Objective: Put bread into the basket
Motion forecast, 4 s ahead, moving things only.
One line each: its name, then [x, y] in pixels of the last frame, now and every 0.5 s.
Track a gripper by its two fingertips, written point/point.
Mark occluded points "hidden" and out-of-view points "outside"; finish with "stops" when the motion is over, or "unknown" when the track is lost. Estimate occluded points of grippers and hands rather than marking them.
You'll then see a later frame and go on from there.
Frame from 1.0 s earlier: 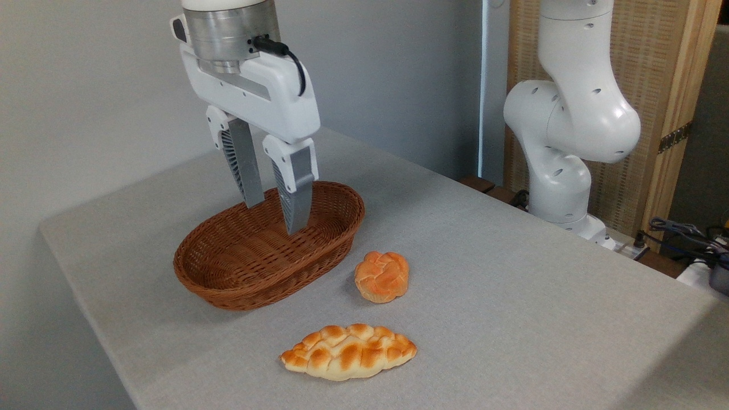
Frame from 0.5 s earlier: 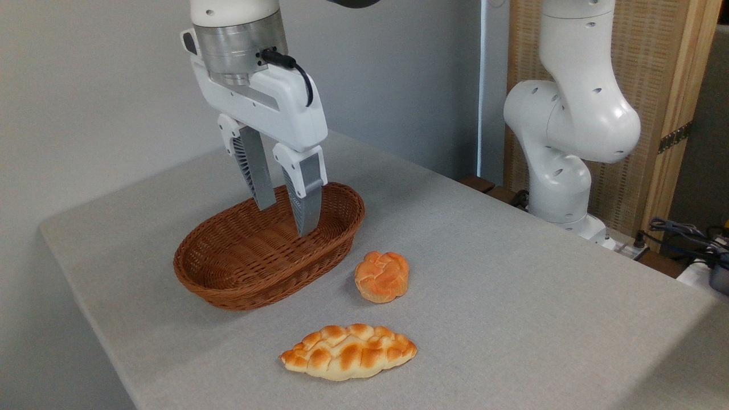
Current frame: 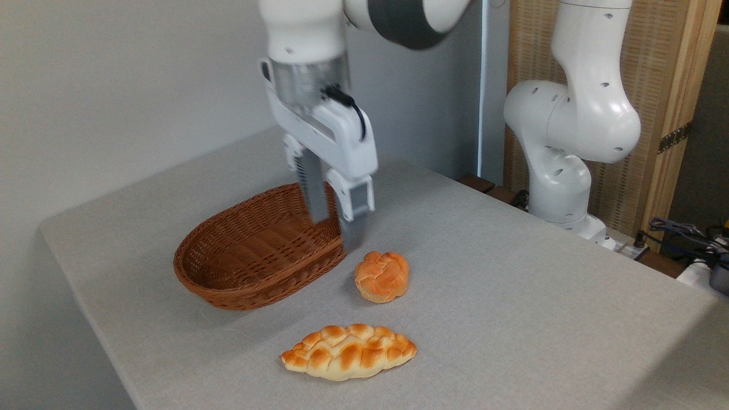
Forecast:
round bread roll: [382, 277] [381, 274] [380, 271] [379, 268] [361, 224] [286, 215] [262, 228] [253, 244] [248, 254]
robot gripper: [320, 221]/[353, 249] [339, 236]/[367, 266] [359, 252]/[381, 282] [372, 265]/[387, 288] [357, 223]/[369, 239] [284, 214]/[295, 230] [257, 218]/[271, 240] [244, 224]/[263, 252] [237, 227]/[259, 260]

